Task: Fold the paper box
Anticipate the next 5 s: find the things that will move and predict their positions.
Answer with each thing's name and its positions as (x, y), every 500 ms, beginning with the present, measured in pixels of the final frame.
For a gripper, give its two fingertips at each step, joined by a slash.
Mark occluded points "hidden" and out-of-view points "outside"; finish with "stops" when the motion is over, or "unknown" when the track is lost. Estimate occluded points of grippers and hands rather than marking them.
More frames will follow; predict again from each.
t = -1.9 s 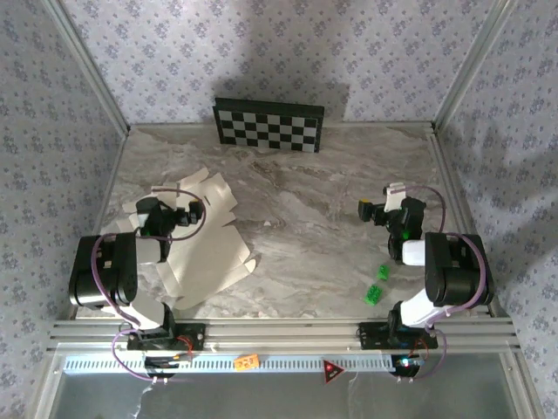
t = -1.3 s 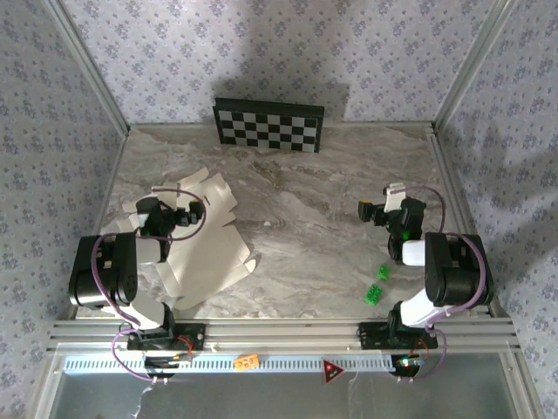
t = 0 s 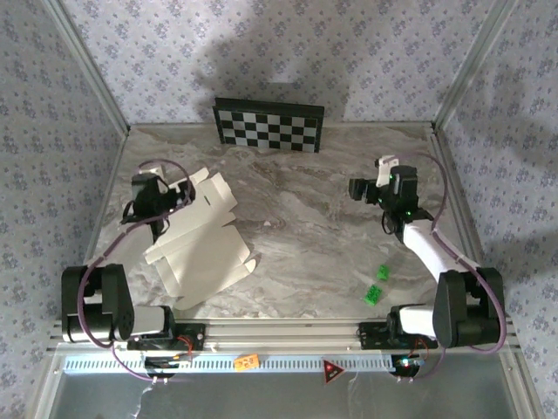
white cardboard box blank: (194, 237) (194, 237) (226, 230) (257, 226) (257, 226) (258, 227) (269, 232) (272, 229) (272, 233) (272, 233) (279, 239)
robot's left gripper: (160, 195)/(186, 186) (189, 231)/(213, 222) (222, 223)/(244, 216) (264, 214)/(286, 209) (238, 231)/(262, 229) (227, 255)/(252, 252) (232, 254)/(256, 251) (242, 256)/(263, 253) stops
robot's right gripper: (354, 181)/(382, 180) (304, 206)/(328, 204) (290, 219)/(315, 218) (292, 219)/(315, 220) (274, 207)/(293, 209) (268, 213)/(284, 216) (291, 224)/(308, 229) (304, 235)/(322, 241) (308, 250)/(328, 253) (281, 229)/(299, 232) (285, 247)/(304, 248)

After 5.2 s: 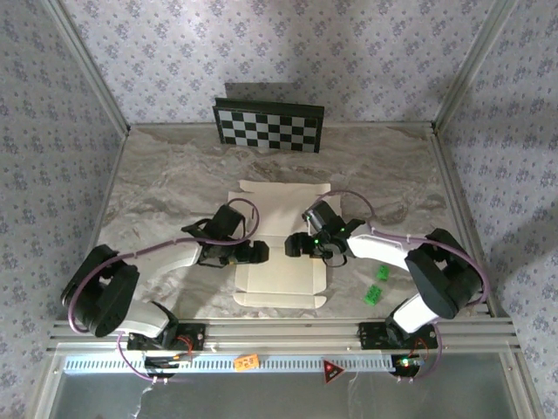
robot's left gripper: (242, 257)/(265, 255) (231, 239)/(254, 234) (232, 241)/(253, 235) (230, 241)/(251, 235) (228, 246)/(249, 240) (231, 246)/(248, 241) (230, 244)/(247, 239) (229, 241)/(245, 234) (230, 239)/(244, 234) (235, 234)/(248, 227) (244, 239)/(254, 233)
robot's right gripper: (289, 250)/(308, 251) (282, 237)/(300, 240) (265, 233)/(280, 236) (265, 237)/(280, 240) (265, 237)/(280, 240) stops

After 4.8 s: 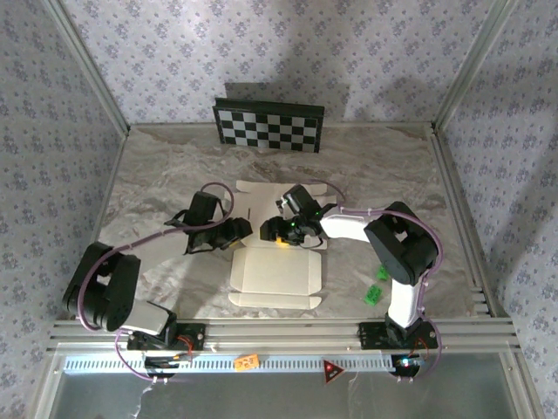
robot's left gripper: (240, 238)/(251, 232) (248, 241)/(257, 235) (252, 243)/(257, 240) (252, 246)/(257, 244) (250, 236)/(256, 234) (236, 222)/(244, 219) (226, 201)/(237, 195) (225, 194)/(238, 187) (228, 194)/(241, 187) (230, 194)/(242, 187) (243, 193)/(252, 188)
robot's right gripper: (262, 238)/(276, 241) (263, 239)/(275, 241) (268, 245)/(273, 245) (271, 246)/(275, 246) (274, 242)/(278, 243) (281, 224)/(287, 225) (270, 199)/(276, 201) (267, 192)/(273, 195) stops

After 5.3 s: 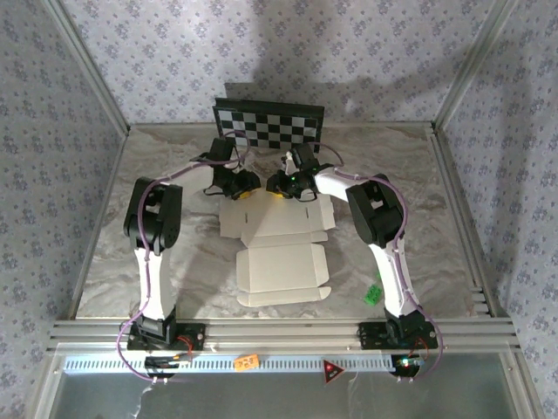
white cardboard box blank: (279, 242) (277, 243) (272, 245) (272, 246) (272, 246) (272, 246) (269, 247) (278, 233) (289, 226) (290, 236) (289, 242)
robot's left gripper: (249, 193)/(259, 188) (252, 195)/(260, 190) (248, 180)/(259, 175) (220, 189)/(234, 184) (215, 209)/(227, 205) (223, 205)/(228, 203) (226, 202)/(227, 202) (234, 177)/(234, 177) (242, 174)/(242, 175) (241, 187)/(241, 187) (239, 190)/(239, 191)
robot's right gripper: (267, 191)/(272, 193) (268, 192)/(272, 194) (271, 195)/(275, 197) (280, 193)/(285, 194) (294, 208)/(300, 209) (296, 209)/(302, 211) (299, 206)/(304, 207) (323, 180)/(330, 179) (323, 171)/(335, 159) (316, 196)/(322, 181) (315, 206)/(316, 201)

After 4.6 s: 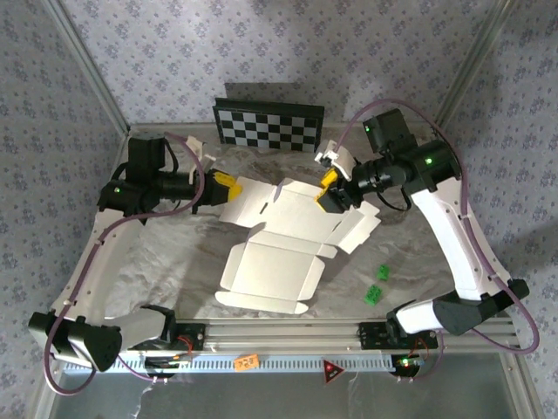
white cardboard box blank: (289, 239) (289, 242) (288, 243) (284, 227) (280, 219) (285, 229) (293, 234) (292, 235) (290, 235) (288, 235) (286, 236)
robot's left gripper: (240, 188)/(240, 189) (239, 190)/(239, 191) (238, 190)/(238, 190) (216, 159)/(228, 171) (227, 190)/(238, 192) (241, 230)/(250, 229) (251, 250)/(260, 248) (255, 251)/(263, 249) (253, 253)/(261, 252) (243, 248)/(254, 248) (233, 194)/(248, 194)
robot's right gripper: (315, 201)/(321, 188) (314, 208)/(316, 203) (314, 211)/(315, 209) (321, 196)/(321, 195) (318, 206)/(319, 206) (326, 218)/(326, 219) (329, 215)/(330, 215) (317, 211)/(318, 211) (312, 211)/(313, 211) (308, 211)/(309, 211) (305, 210)/(306, 210)

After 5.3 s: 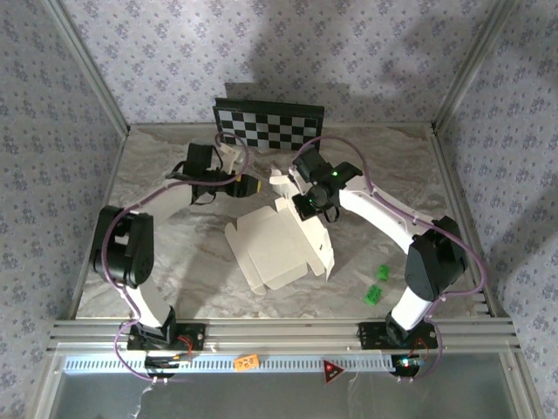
white cardboard box blank: (285, 237) (285, 237) (285, 238) (284, 238) (282, 239) (280, 242) (279, 242) (277, 243) (274, 243) stops
robot's left gripper: (246, 180)/(259, 184) (257, 173)/(267, 180) (272, 173)/(279, 180) (271, 183)/(273, 185) (273, 189)/(274, 190) (268, 200)/(269, 201) (264, 207)/(265, 207) stops
robot's right gripper: (304, 211)/(305, 211) (303, 211)/(304, 211) (304, 211)/(304, 211) (307, 210)/(308, 210) (312, 211)/(313, 210) (307, 214)/(308, 213) (302, 216)/(303, 216) (304, 225)/(312, 221) (293, 209)/(308, 204) (280, 177)/(298, 176) (276, 180)/(292, 179)

